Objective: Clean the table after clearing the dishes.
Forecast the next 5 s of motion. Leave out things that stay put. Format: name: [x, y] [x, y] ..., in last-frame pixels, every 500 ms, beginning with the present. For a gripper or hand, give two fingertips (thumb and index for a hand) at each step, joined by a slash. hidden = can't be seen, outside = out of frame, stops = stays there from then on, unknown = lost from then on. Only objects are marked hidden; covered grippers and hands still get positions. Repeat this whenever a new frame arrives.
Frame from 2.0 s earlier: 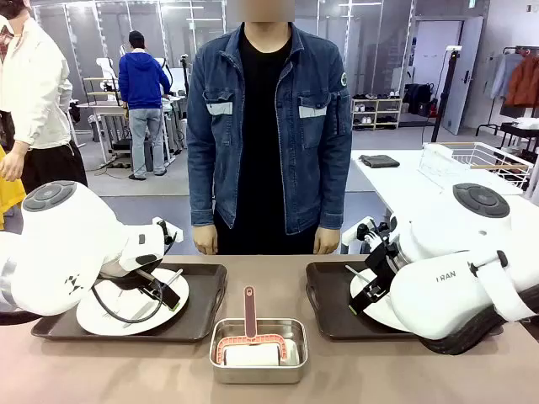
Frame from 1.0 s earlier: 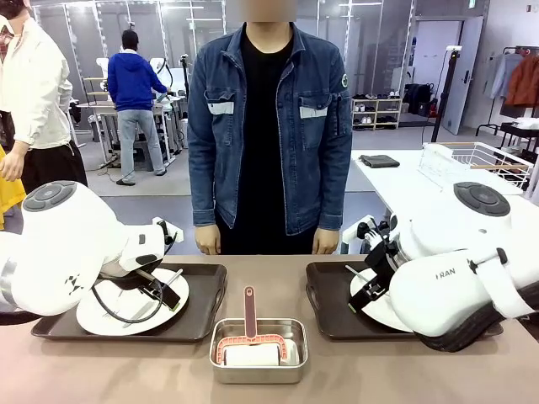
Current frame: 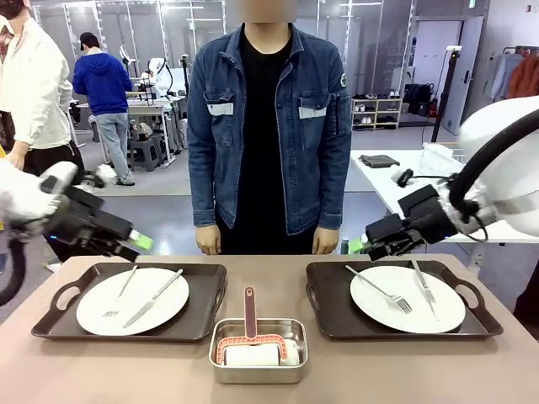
dark brown tray: [401, 300] [401, 300] [401, 300] [401, 300] [401, 300] [399, 298] [371, 267] [359, 225] [370, 194] [389, 180] [398, 179]
white plate: [407, 299] [407, 299] [407, 299] [407, 299] [407, 299] [405, 297] [379, 262] [361, 218] [369, 189] [385, 176] [393, 175]
silver fork: [382, 290] [382, 290] [382, 290] [382, 290] [382, 290] [379, 289] [356, 258] [347, 219] [361, 190] hidden hidden
silver knife: [425, 290] [425, 290] [425, 290] [425, 290] [425, 290] [424, 288] [394, 256] [367, 211] [369, 184] [385, 173] [394, 172]
hand on the left: [219, 252]/[213, 255] [217, 251]/[211, 255] [222, 250]/[216, 255] [226, 250]/[221, 255] [280, 252]/[276, 260] [308, 271]/[299, 289] [305, 247]/[301, 274] [321, 216]/[325, 242] [360, 191]/[364, 211] [395, 183]/[397, 196] [406, 182]/[406, 191]
hand on the right: [313, 252]/[319, 255] [312, 251]/[318, 254] [317, 247]/[322, 251] [322, 243]/[326, 247] [427, 242]/[439, 247] [452, 261]/[463, 278] [413, 229]/[422, 247] [367, 187]/[376, 199] [358, 165]/[365, 174] outside outside
robot's left gripper: [149, 248]/[138, 257] [52, 234]/[52, 257] outside outside stops
robot's right gripper: [369, 258]/[352, 248] [428, 254]/[429, 224] outside outside outside outside outside outside outside [498, 223]/[485, 192] [395, 214]/[369, 196]

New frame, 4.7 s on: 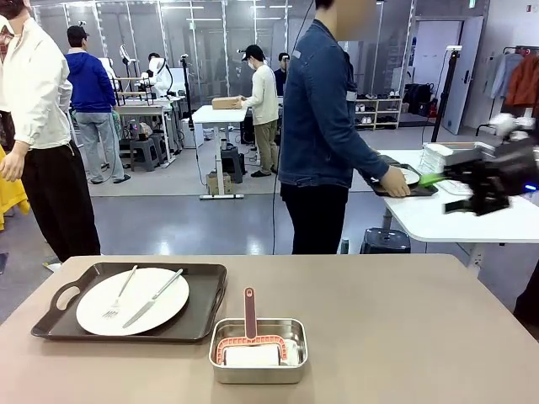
silver fork: hidden hidden hidden [394, 174] hidden [407, 125] hidden hidden [439, 142] [443, 152] [443, 153]
dark gray cloth: [379, 161] hidden hidden hidden [409, 123] [407, 130] [399, 124] [401, 130] hidden hidden hidden
hand on the left: [407, 185]/[408, 194] [406, 181]/[405, 189] [406, 176]/[402, 183] [407, 160]/[404, 166] [410, 127]/[412, 131] [402, 128]/[403, 134] [402, 126]/[403, 131] [408, 128]/[409, 135] [444, 128]/[443, 137] [409, 158]/[408, 165] [401, 150]/[400, 157]
robot's right gripper: [445, 209]/[426, 182] [365, 219]/[339, 207] [312, 237]/[286, 236] [274, 266]/[251, 269] [256, 286]/[239, 290] [248, 300]/[235, 300] [252, 298]/[239, 299] [256, 306]/[246, 310] [256, 310]/[252, 314] [254, 316]/[252, 318] [249, 315]/[249, 315]

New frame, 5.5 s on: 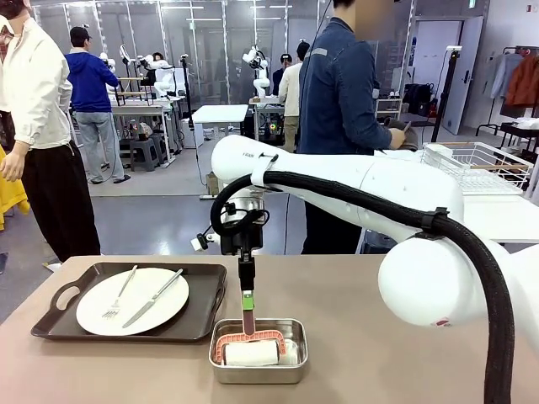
pink lint roller: [249, 338] [248, 317] [286, 309] [324, 300] [342, 299] [346, 303] [344, 308] [347, 307] [349, 312] [363, 318] [387, 322]
white plate: hidden hidden hidden hidden hidden [398, 176] [398, 176] [394, 167] [401, 155] stops
silver knife: [403, 131] hidden hidden hidden hidden [440, 149] hidden [443, 151] stops
dark gray cloth: [403, 136] hidden hidden hidden hidden hidden hidden hidden [403, 137] [407, 138] [414, 141]
hand on the left: [403, 132]/[403, 139] outside outside outside outside [443, 141]/[442, 151] [423, 166]/[425, 173] [414, 168]/[417, 175] [410, 149]/[411, 158] stops
hand on the right: [387, 121]/[395, 125] outside outside outside outside outside outside outside outside outside [398, 137]/[405, 141]
robot's right gripper: [248, 310]/[248, 311] [249, 288]/[245, 290] [283, 298]/[274, 301] [343, 276]/[331, 276] [371, 284]/[360, 280] [374, 285]/[363, 281] [368, 291]/[357, 287] [374, 295]/[366, 289] [375, 300]/[368, 294] [372, 315]/[365, 309] [411, 310]/[404, 304]

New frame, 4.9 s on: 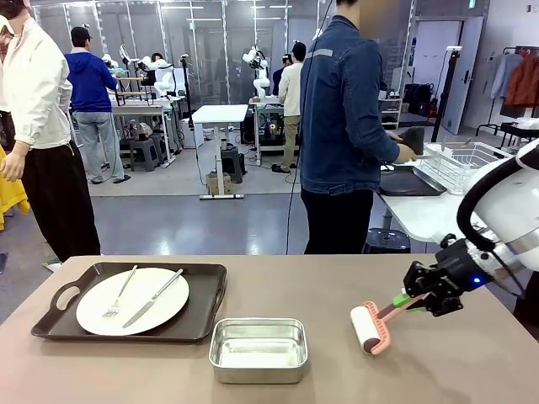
pink lint roller: [378, 322] [416, 324] [453, 323] [471, 312] [472, 299] [472, 302] [469, 298] [450, 285] [359, 279] [280, 305] [255, 316]
white plate: [403, 155] [404, 155] [412, 151] [450, 138] [496, 130] [495, 148] [501, 150] [502, 153] hidden [502, 153] [502, 153]
dark gray cloth: [411, 140] [410, 142] [401, 146] hidden hidden hidden hidden [376, 159] hidden hidden hidden
hand on the left: [413, 151]/[416, 158] [412, 149]/[415, 157] [421, 147]/[423, 154] [459, 126]/[461, 135] [503, 107]/[507, 118] [504, 126]/[510, 137] [489, 139]/[494, 149] [369, 201]/[377, 206] outside [340, 213]/[350, 215] [347, 212]/[356, 214]
robot's right gripper: [402, 310]/[395, 304] [442, 311]/[433, 306] [476, 306]/[465, 302] [492, 293]/[480, 291] [494, 275]/[481, 274] [493, 279]/[480, 277] [493, 277]/[480, 276] [486, 271]/[474, 271] [379, 240]/[373, 246] [273, 278]/[270, 286] [252, 291]/[250, 299]

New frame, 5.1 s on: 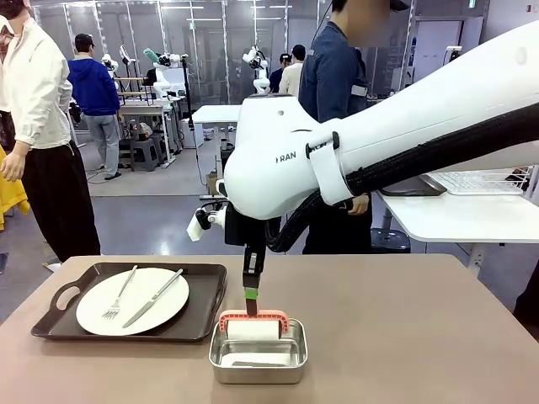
pink lint roller: [253, 316] [254, 321] [256, 325] stops
hand on the left: [349, 212]/[358, 214] [301, 223]/[305, 226] [254, 235]/[253, 239] [232, 240]/[229, 245] [233, 242]/[230, 248] [237, 245]/[233, 251] [234, 246]/[229, 253] [227, 247]/[223, 253] [221, 248]/[216, 254] [228, 248]/[223, 254] [238, 248]/[233, 254]
hand on the right: outside outside [341, 211]/[346, 214] [336, 221]/[339, 224] [331, 241]/[336, 246] [338, 250]/[344, 255] [337, 250]/[343, 254] [326, 250]/[332, 254] [315, 251]/[321, 254] [322, 251]/[328, 254] [334, 251]/[340, 254]
robot's right gripper: [252, 289]/[250, 297] [255, 290]/[253, 297] [259, 291]/[255, 302] [261, 274]/[253, 297] [263, 271]/[254, 296] [263, 271]/[254, 296] [263, 272]/[254, 296] [282, 256]/[269, 273] [319, 251]/[308, 248] [397, 270]/[397, 254] [522, 297]/[532, 273]

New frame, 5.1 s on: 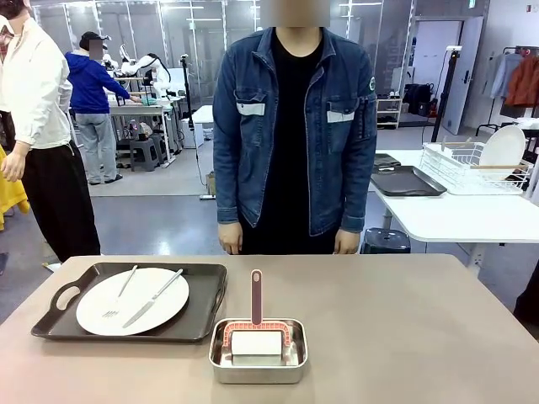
dark brown tray: [135, 302] [135, 302] [135, 302] [135, 302] [212, 265] [290, 228] [345, 203] [368, 194] [391, 185] [405, 179] [405, 179]
white plate: [133, 301] [133, 301] [133, 301] [133, 301] [211, 264] [289, 226] [345, 200] [366, 191] [388, 182] [401, 177] [402, 178]
silver fork: [120, 294] [120, 294] [120, 294] [120, 294] [198, 260] [277, 226] [334, 203] [359, 193] [384, 184] [401, 178] [403, 178]
silver knife: [152, 299] [152, 299] [152, 299] [152, 299] [222, 261] [292, 223] [343, 197] [364, 189] [385, 180] [398, 175] [398, 176]
hand on the left: [240, 248]/[235, 254] [182, 243]/[174, 247] [118, 254]/[110, 263] [51, 277]/[45, 295] [151, 248]/[151, 268] [252, 219]/[257, 241] [326, 199]/[333, 220] [359, 193]/[366, 208] [392, 186]/[398, 196] [408, 180]/[414, 185] [399, 176]/[405, 178]
hand on the right: [336, 251]/[342, 254] [304, 244]/[308, 249] [263, 254]/[269, 266] [217, 276]/[227, 299] [266, 237]/[274, 255] [314, 198]/[321, 211] [344, 174]/[349, 184] outside outside outside outside
robot's left gripper: outside outside outside outside outside [36, 247]/[23, 266] [136, 242]/[119, 252] [190, 253]/[175, 250] [240, 263]/[231, 250] [257, 264]/[252, 250] [251, 264]/[245, 250]

